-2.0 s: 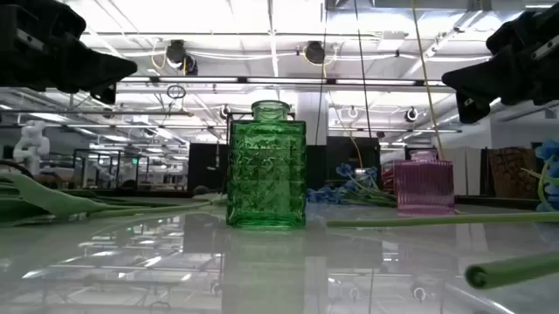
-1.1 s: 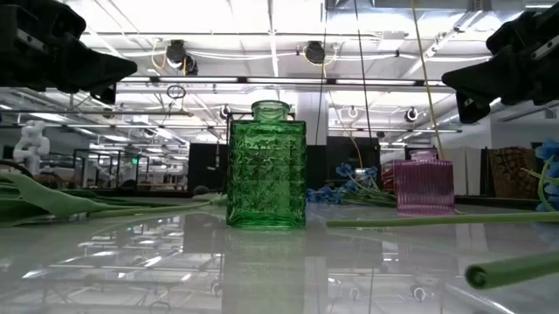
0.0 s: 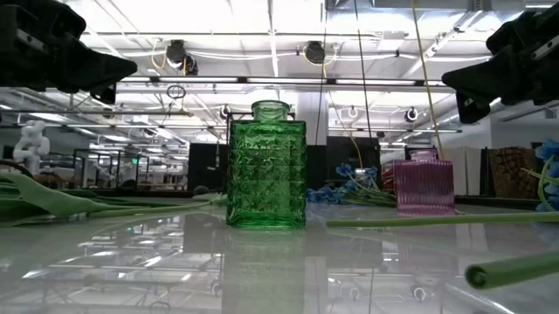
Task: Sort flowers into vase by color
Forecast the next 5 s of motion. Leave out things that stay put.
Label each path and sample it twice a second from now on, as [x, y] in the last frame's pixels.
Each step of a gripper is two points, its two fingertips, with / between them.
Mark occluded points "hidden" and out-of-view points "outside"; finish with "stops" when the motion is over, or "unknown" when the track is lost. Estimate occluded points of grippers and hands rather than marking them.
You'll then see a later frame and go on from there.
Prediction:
robot's left gripper: [135, 70]/[134, 69] [135, 70]/[134, 69] [135, 70]/[134, 69] [135, 70]/[134, 69] [135, 70]/[134, 69] [135, 70]/[134, 69] [135, 69]/[134, 69] [135, 69]/[134, 68] [136, 69]/[135, 68] [138, 75]/[137, 74] [153, 28]/[153, 27]
robot's right gripper: [442, 79]/[442, 79] [442, 79]/[442, 79] [442, 79]/[442, 79] [442, 79]/[442, 79] [442, 79]/[442, 79] [442, 79]/[442, 79] [442, 79]/[442, 79] [443, 52]/[443, 52] outside [391, 11]/[391, 11] [382, 77]/[382, 77]

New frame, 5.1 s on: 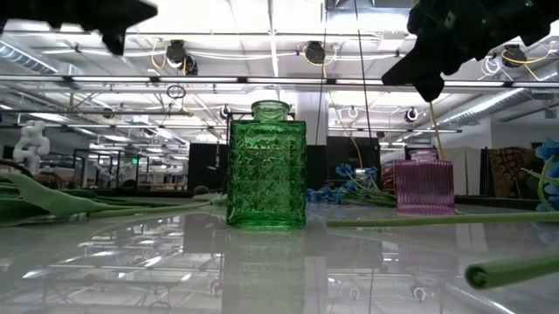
blue flower bunch: [358, 190] [358, 190] [358, 190] [358, 190] [358, 190] [358, 190] [355, 189] [346, 147] [343, 56] [352, 10] [348, 13]
robot's left gripper: [161, 10]/[160, 9] [223, 11]/[223, 10] [254, 53]/[254, 52] [257, 47]/[257, 46] [257, 47]/[257, 46] [257, 47]/[257, 46] [257, 47]/[257, 46] [257, 47]/[257, 46] [260, 40]/[260, 39] [267, 19]/[267, 17] [298, 3]/outside
robot's right gripper: [381, 80]/[381, 80] [387, 95]/[387, 95] [392, 117]/[392, 117] [380, 151]/[387, 154] [364, 182]/[383, 184] [363, 200]/[382, 200] [366, 204]/[377, 204] [360, 178]/[361, 178] [341, 42]/[341, 42] outside outside

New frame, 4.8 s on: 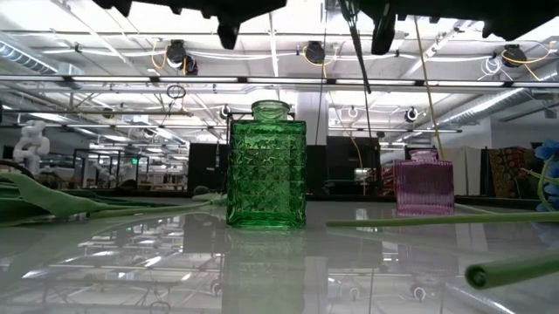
blue flower bunch: [348, 13] [347, 13] [347, 12] [348, 13] [348, 15] [348, 20] [325, 17] [298, 12] [283, 17] [278, 27] [275, 36]
robot's left gripper: [287, 0]/outside [299, 8]/outside [337, 18]/outside [348, 19]/outside [351, 14]/outside [354, 2]/[354, 1] outside outside [289, 23]/[289, 22] [283, 36]/[283, 34] [277, 62]/[278, 61]
robot's right gripper: outside outside outside outside outside outside outside/[338, 4] outside/[364, 24] [364, 9]/[363, 35] stops

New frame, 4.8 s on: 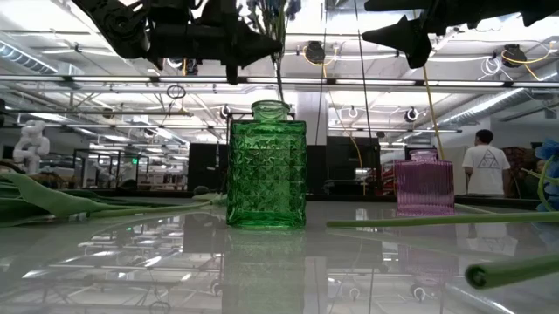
blue flower bunch: [274, 33] [275, 40] [276, 47] [278, 56] [279, 62] [279, 67] [268, 79] [268, 80] [272, 77] stops
robot's left gripper: [280, 49]/[280, 48] [276, 64]/[276, 63] [280, 66]/[281, 65] [283, 74]/[283, 73] [285, 88]/[287, 84] [285, 94]/[287, 91] [277, 114]/[282, 106] [259, 121]/[264, 112] [253, 120]/[257, 111] [219, 112]/[220, 101] [206, 103]/[201, 89]
robot's right gripper: [365, 9]/[363, 36] [365, 9]/[363, 36] [365, 9]/[363, 36] [365, 12]/[363, 38] [365, 13]/[363, 39] [365, 14]/[363, 40] [365, 22]/[365, 46] [366, 25]/[365, 49] [368, 33]/[368, 57] [375, 40]/[375, 65] [496, 29]/[474, 77]

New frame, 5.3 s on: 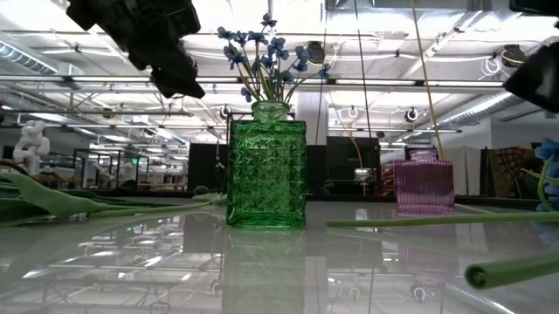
blue flower bunch: [548, 179] [548, 179] [549, 177] [550, 174] [552, 65] [467, 45] [463, 49] [465, 48] [465, 50] [463, 47] [440, 38]
long green flower stem: [443, 221] [443, 221] [445, 210] [447, 200] [440, 224] stops
thick green flower stem: [514, 270] [514, 270] [476, 256] [439, 241] stops
robot's left gripper: [202, 95]/[192, 78] [191, 82]/[176, 61] [192, 82]/[177, 62] [199, 77]/[185, 58] [216, 53]/[203, 30] outside outside [330, 19]/[337, 4] [329, 24]/[332, 19] [329, 21]/[329, 20] [325, 23]/[325, 23]
robot's right gripper: outside/[551, 100] outside/[557, 146] outside outside outside [444, 55]/[444, 55] [437, 59]/[437, 58] [437, 58]/[436, 57] [434, 57]/[434, 57] [430, 56]/[428, 55] [427, 55]/[422, 52]

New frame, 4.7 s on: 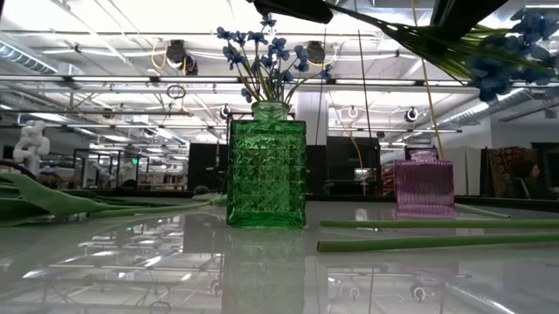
blue flower bunch: [463, 45] [425, 33] [387, 21] hidden hidden hidden hidden hidden hidden hidden [328, 26]
robot's left gripper: [328, 20]/[328, 20] [312, 34]/[312, 34] [263, 11]/[263, 11] outside outside outside outside outside outside [275, 6]/outside [216, 65]/[208, 52]
robot's right gripper: [430, 56]/[426, 54] [427, 54]/[421, 50] outside outside outside outside outside outside outside outside [326, 4]/[327, 6]

